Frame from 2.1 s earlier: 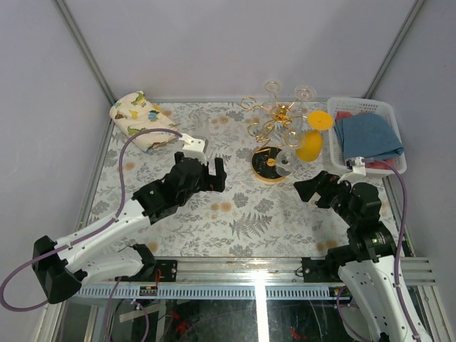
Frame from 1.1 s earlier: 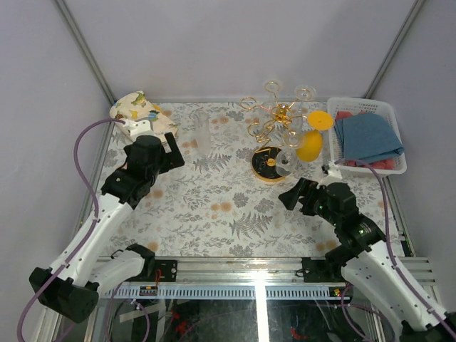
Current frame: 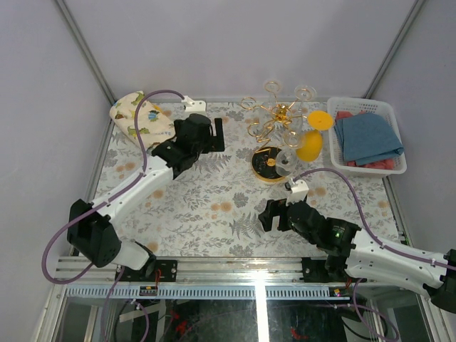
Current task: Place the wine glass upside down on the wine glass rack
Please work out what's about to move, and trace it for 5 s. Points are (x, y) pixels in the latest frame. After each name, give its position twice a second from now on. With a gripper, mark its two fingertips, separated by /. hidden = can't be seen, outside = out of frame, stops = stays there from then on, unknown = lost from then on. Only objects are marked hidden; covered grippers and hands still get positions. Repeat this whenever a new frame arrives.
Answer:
robot's left gripper: (192, 139)/(218, 138) (191, 131)/(217, 129) (191, 136)/(217, 135) (189, 129)/(217, 128) (168, 142)/(196, 141) (146, 162)/(175, 159) (141, 171)/(169, 167) stops
robot's right gripper: (259, 216)/(281, 211) (260, 217)/(282, 211) (260, 217)/(282, 212) (258, 214)/(280, 207) (240, 208)/(261, 196) (207, 190)/(224, 175) (199, 165)/(216, 154) (197, 158)/(211, 150) (200, 152)/(206, 149) (200, 152)/(206, 149) (203, 158)/(209, 154)

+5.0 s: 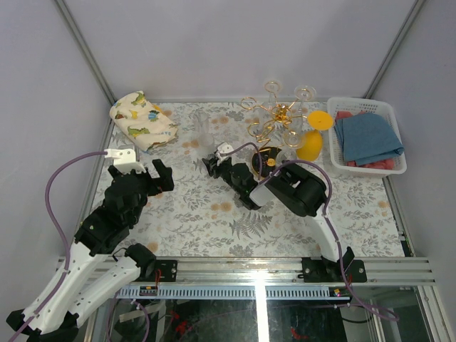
clear ribbed wine glass: (208, 151) (207, 160) (211, 172) (225, 172) (238, 163) (243, 154) (240, 153) (236, 153) (235, 163) (234, 179) (228, 185)
robot's left gripper: (142, 171)/(171, 168) (139, 172)/(168, 167) (138, 175)/(164, 169) (155, 179)/(177, 174) (179, 178)/(195, 175) (195, 172)/(208, 170) (206, 171)/(215, 169) (212, 166)/(215, 166) (210, 165)/(210, 165) (198, 171)/(198, 171) (189, 172)/(189, 172)
robot's right gripper: (203, 158)/(209, 154) (200, 166)/(206, 160) (203, 183)/(209, 177) (215, 176)/(222, 169) (220, 166)/(228, 159) (222, 156)/(230, 150) (218, 157)/(226, 151) (216, 159)/(223, 153) (215, 164)/(226, 154) (228, 184)/(247, 166) (242, 195)/(260, 177)

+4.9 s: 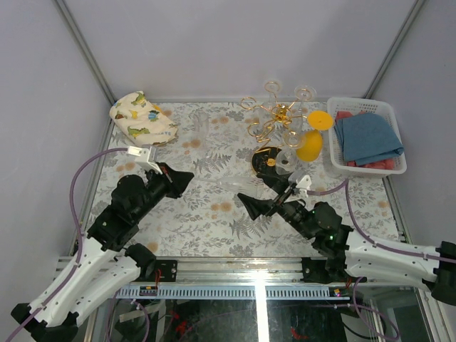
clear ribbed wine glass: (229, 184) (216, 190) (226, 212) (237, 232) (239, 235) (239, 235) (241, 234) (235, 224) (229, 216) (227, 217) (223, 217)
robot's left gripper: (192, 173)/(193, 173) (181, 170)/(181, 170) (205, 188)/(206, 188) (218, 195)/(218, 195) (221, 197)/(221, 197) (220, 194)/(222, 197) (209, 179)/(222, 193) (193, 178)/(207, 189) (202, 181)/(215, 190) (214, 180)/(222, 185) (222, 184)/(222, 184)
robot's right gripper: (239, 193)/(257, 174) (258, 202)/(276, 182) (244, 204)/(258, 190) (231, 213)/(239, 204) (221, 219)/(227, 213) (222, 216)/(222, 216) (224, 211)/(224, 210) (224, 200)/(224, 200) (215, 195)/(215, 195) (209, 197)/(209, 197) (209, 204)/(215, 192)

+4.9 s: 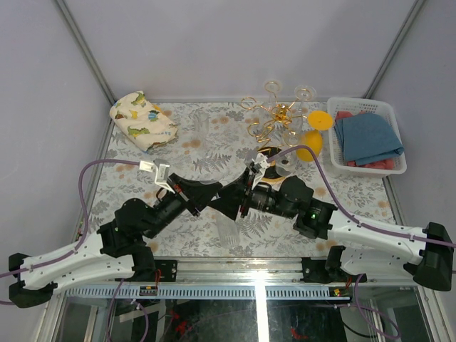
clear ribbed wine glass: (224, 217) (216, 218) (212, 226) (216, 231) (218, 233) (216, 234) (220, 230) (224, 225) (224, 221) (225, 214) (225, 208)
robot's left gripper: (222, 183)/(222, 184) (219, 184)/(219, 185) (225, 195)/(226, 195) (235, 201)/(235, 202) (238, 204)/(238, 204) (235, 202)/(241, 207) (234, 204)/(239, 208) (237, 208)/(239, 210) (237, 207)/(239, 208) (238, 194)/(239, 195) (236, 186)/(237, 187)
robot's right gripper: (208, 202)/(213, 192) (231, 207)/(240, 191) (240, 201)/(250, 181) (238, 201)/(242, 188) (236, 199)/(238, 194) (238, 199)/(238, 199) (244, 196)/(244, 196) (248, 193)/(248, 193) (248, 203)/(254, 185) (263, 214)/(274, 191) (268, 213)/(286, 196)

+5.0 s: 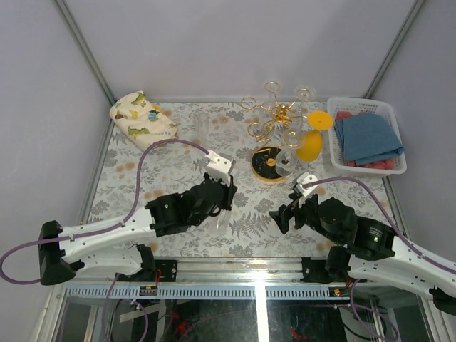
clear ribbed wine glass: (225, 207) (225, 210) (215, 207) (215, 182) (219, 161) (230, 153) (239, 147) (245, 144) (242, 149) (225, 169) (220, 188)
robot's left gripper: (234, 186)/(236, 187) (235, 191)/(237, 192) (222, 185)/(224, 186) (218, 156)/(219, 157) (224, 138)/(225, 139) (238, 130)/(239, 131) (248, 131)/(249, 132) (251, 129)/(252, 130) (246, 131)/(248, 132) (230, 158)/(231, 159) (227, 178)/(227, 178)
robot's right gripper: (269, 212)/(288, 195) (261, 207)/(281, 196) (288, 193)/(307, 181) (295, 197)/(317, 187) (296, 199)/(318, 188) (294, 199)/(316, 189) (290, 202)/(311, 190) (289, 203)/(310, 190) (288, 202)/(308, 188) (267, 181)/(286, 161) (238, 171)/(255, 148)

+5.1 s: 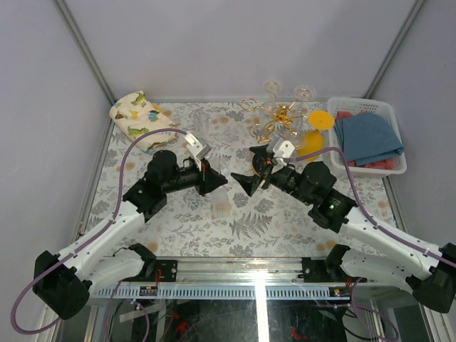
clear ribbed wine glass: (219, 192) (220, 194) (220, 195) (219, 195) (219, 195) (218, 195) (215, 196) (214, 195) (216, 191) (224, 167) (236, 149)
robot's left gripper: (227, 178)/(227, 179) (226, 179)/(227, 180) (226, 180)/(227, 181) (224, 179)/(225, 180) (224, 179)/(225, 180) (225, 179)/(225, 180) (224, 178)/(225, 179) (224, 177)/(224, 178) (225, 173)/(226, 174) (234, 150)/(234, 151) (245, 132)/(246, 133)
robot's right gripper: (232, 172)/(250, 148) (218, 166)/(238, 145) (215, 166)/(234, 146) (217, 174)/(236, 153) (218, 172)/(237, 153) (215, 168)/(235, 150) (216, 162)/(238, 147) (222, 163)/(244, 147) (241, 189)/(260, 167) (269, 203)/(288, 183) (275, 206)/(295, 187)

